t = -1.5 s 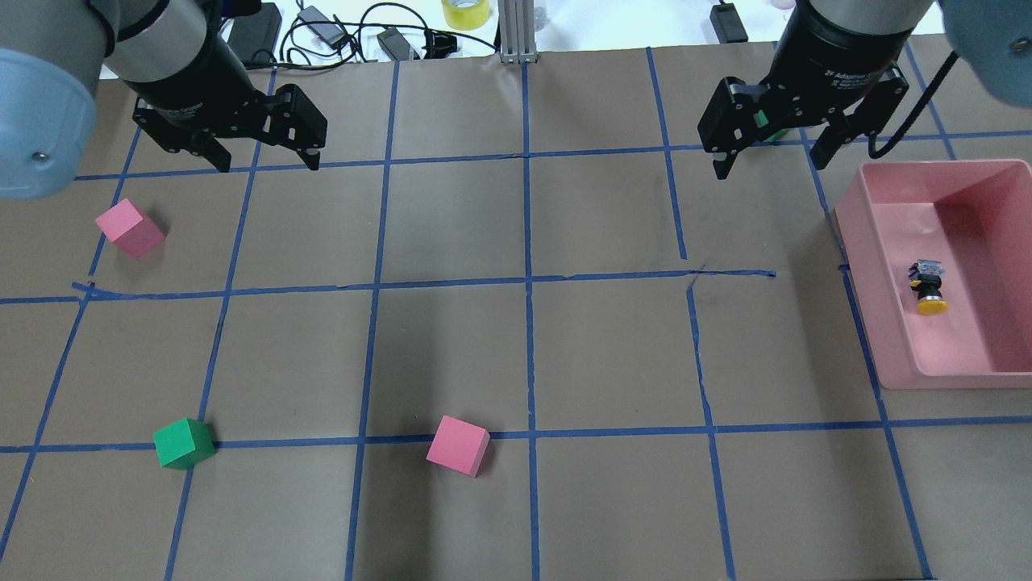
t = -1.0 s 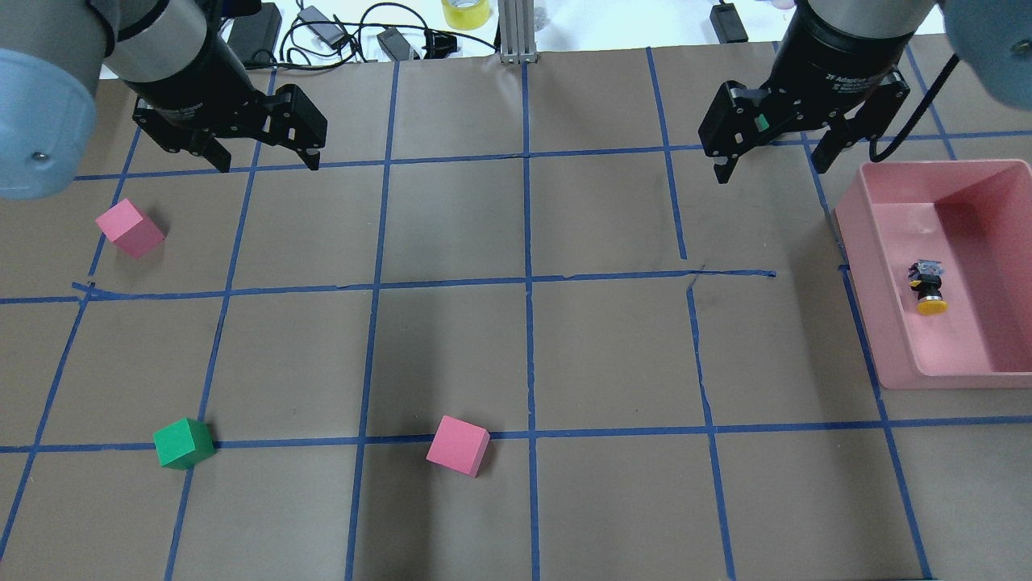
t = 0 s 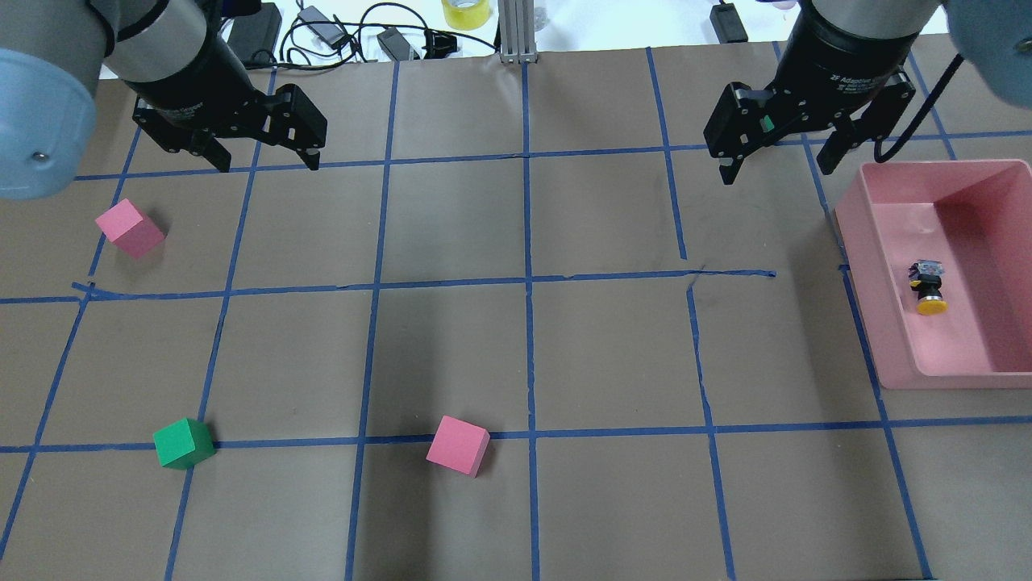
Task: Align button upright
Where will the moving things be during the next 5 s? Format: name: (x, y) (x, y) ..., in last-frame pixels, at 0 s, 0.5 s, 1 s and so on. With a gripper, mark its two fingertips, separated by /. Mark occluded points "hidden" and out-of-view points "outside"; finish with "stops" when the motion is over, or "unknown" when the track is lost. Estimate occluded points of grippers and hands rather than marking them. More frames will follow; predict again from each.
yellow-capped black push button: (927, 286) (927, 286) (927, 286) (927, 286) (927, 286) (927, 286) (927, 286) (927, 286) (941, 285) (975, 249) (951, 196)
robot's right gripper: (730, 176)/(820, 168) (836, 159)/(931, 158) (919, 203)/(1005, 217) (925, 244)/(1004, 258) (933, 261)/(1008, 273) (933, 269)/(1003, 278) (917, 279)/(984, 287) (911, 293)/(968, 301) (931, 293)/(960, 297) (967, 257)/(993, 260) (954, 203)/(981, 203)

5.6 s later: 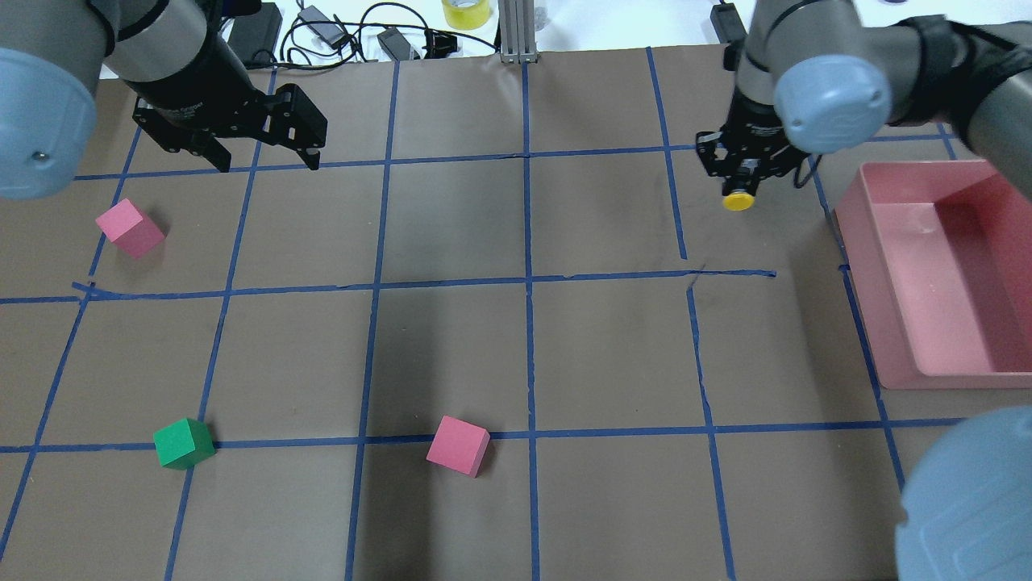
yellow-capped black push button: (737, 182) (606, 199) (538, 222) (510, 236) stops
robot's left gripper: (233, 166)/(314, 163) (233, 166)/(314, 163) (233, 166)/(314, 163) (234, 167)/(315, 163) (235, 168)/(316, 165) (245, 177)/(326, 173) (297, 191)/(370, 187) (358, 237)/(425, 234) (418, 256)/(478, 251) (454, 266)/(509, 261) (470, 255)/(523, 252)
robot's right gripper: (727, 190)/(750, 191) (597, 206)/(617, 207) (528, 230)/(546, 232) (502, 242)/(521, 244) (497, 246)/(517, 249) (488, 228)/(539, 234) (555, 204)/(619, 210) (677, 202)/(757, 195) (690, 208)/(773, 201) (690, 203)/(775, 198) (699, 204)/(786, 197)

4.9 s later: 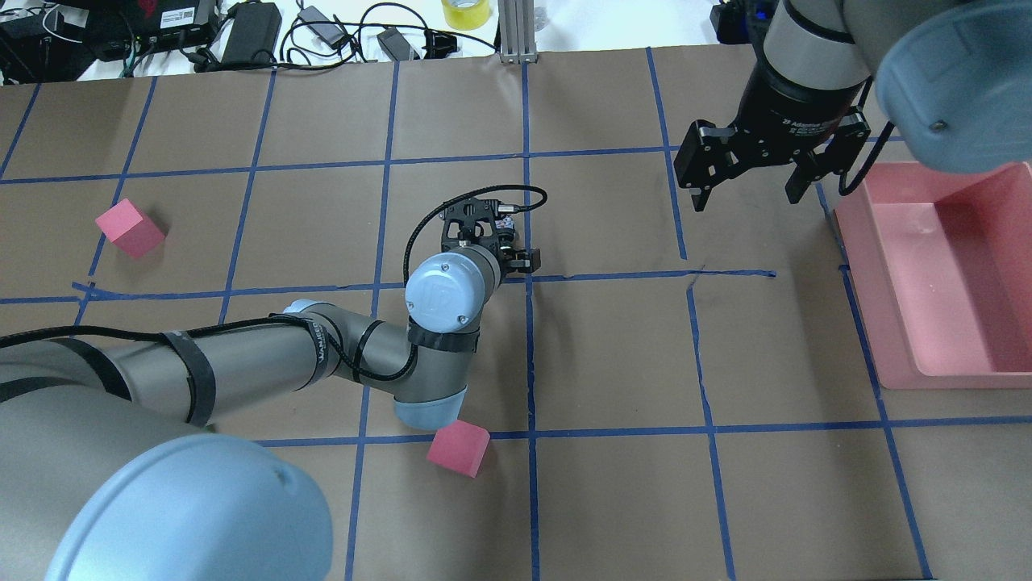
yellow-capped black push button: (503, 240) hidden hidden hidden hidden (521, 255) stops
robot's left gripper: (469, 255)/(522, 252) (478, 258)/(531, 256) (491, 257)/(522, 256) (499, 229)/(523, 229) (497, 217)/(523, 213) (515, 268)/(537, 255) (523, 266)/(542, 247) (521, 262)/(539, 244) (528, 271)/(545, 251) (522, 267)/(550, 235) (493, 247)/(538, 202)

